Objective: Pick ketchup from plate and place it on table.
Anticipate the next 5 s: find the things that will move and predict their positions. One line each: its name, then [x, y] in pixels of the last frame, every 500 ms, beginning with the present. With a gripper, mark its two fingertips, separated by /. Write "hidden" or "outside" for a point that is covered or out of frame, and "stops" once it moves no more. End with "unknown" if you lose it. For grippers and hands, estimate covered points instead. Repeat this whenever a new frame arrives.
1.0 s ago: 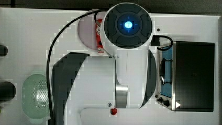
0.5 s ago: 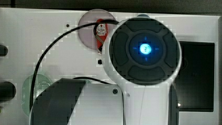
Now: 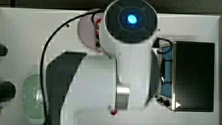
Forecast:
red ketchup bottle: [102, 35] [102, 35] hidden hidden hidden [102, 35] hidden hidden hidden hidden [117, 79]
gripper: [123, 62]/[105, 45] [117, 51]/[103, 39] [116, 43]/[101, 37] [111, 39]/[97, 37] [110, 39]/[96, 38] [107, 36]/[98, 36] [108, 37]/[98, 36] [106, 32]/[94, 31] [123, 42]/[108, 38] [128, 69]/[116, 65] [123, 80]/[113, 77]

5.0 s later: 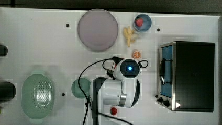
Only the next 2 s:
red ketchup bottle: [117, 79] hidden hidden [111, 88] [111, 88]
gripper: [124, 79]/[114, 76] [123, 81]/[110, 77] [124, 73]/[108, 67] [127, 74]/[106, 58] [136, 77]/[116, 60]

